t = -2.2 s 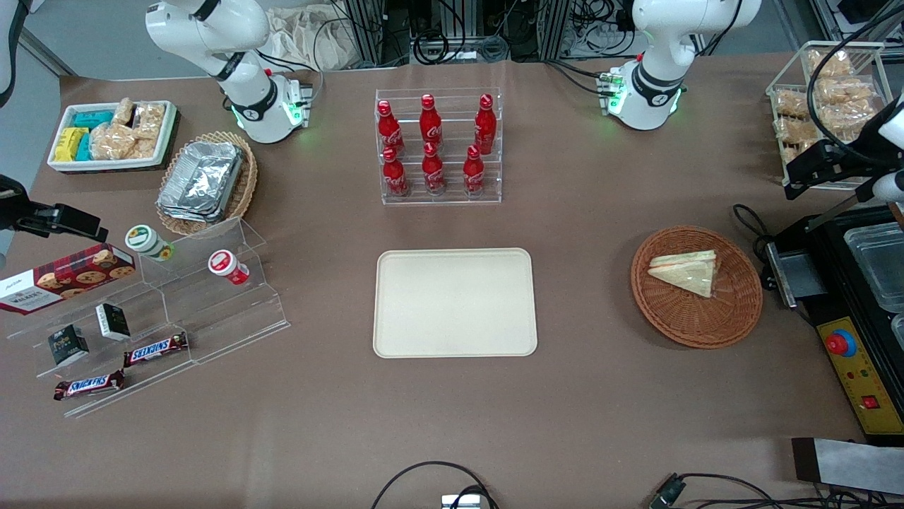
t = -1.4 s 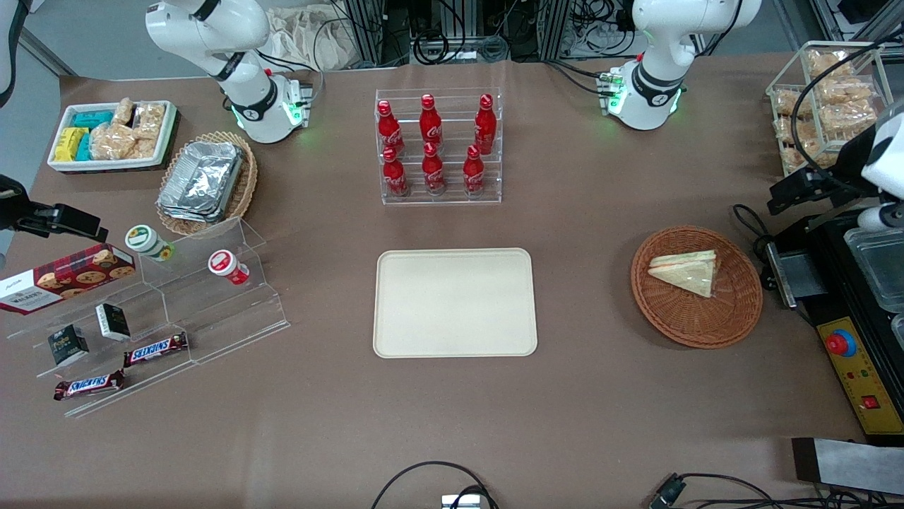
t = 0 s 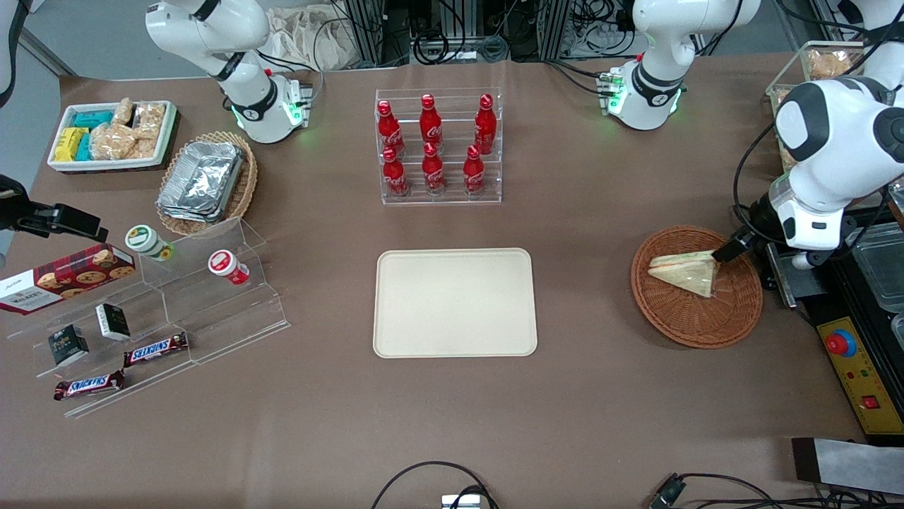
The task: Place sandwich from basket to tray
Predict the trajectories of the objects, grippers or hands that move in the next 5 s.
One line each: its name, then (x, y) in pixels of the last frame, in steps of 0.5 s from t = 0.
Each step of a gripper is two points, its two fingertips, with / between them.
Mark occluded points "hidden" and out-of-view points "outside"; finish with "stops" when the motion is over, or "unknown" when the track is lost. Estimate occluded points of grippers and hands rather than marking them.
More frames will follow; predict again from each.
triangular sandwich: (686, 271) (686, 271) (686, 271) (686, 271) (686, 270) (687, 271) (686, 269) (670, 264) (636, 264) (599, 266) (562, 269)
gripper: (717, 258)/(742, 232) (708, 260)/(728, 232) (698, 265)/(716, 237) (697, 271)/(714, 244) (696, 274)/(711, 248) (698, 269)/(704, 259) (697, 270)/(700, 265) (692, 262)/(698, 258) (645, 258)/(652, 256) (606, 252)/(614, 252) (560, 252)/(568, 253)

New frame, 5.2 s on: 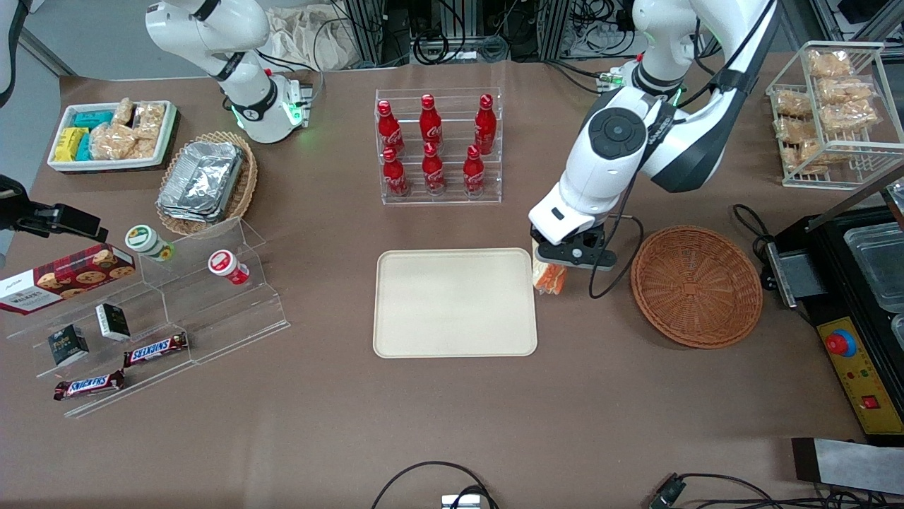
triangular sandwich: (548, 270) (523, 275) (512, 278) (502, 281) (500, 285) (500, 286) (500, 286) hidden (500, 286) stops
gripper: (553, 255)/(560, 256) (524, 264)/(531, 265) (514, 268)/(521, 269) (503, 273)/(510, 274) (503, 283)/(509, 284) (494, 285)/(508, 287) (489, 291)/(517, 295) (501, 308)/(537, 308) (546, 326)/(593, 316) (587, 330)/(636, 317) (634, 325)/(686, 314)

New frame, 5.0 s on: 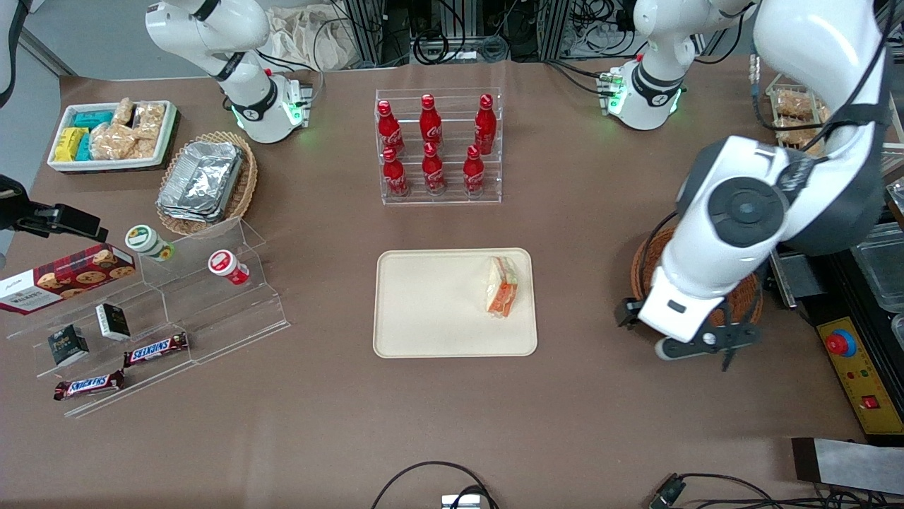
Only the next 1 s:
gripper: (631, 326)/(682, 315) (719, 299)/(777, 295) (785, 243)/(852, 245)

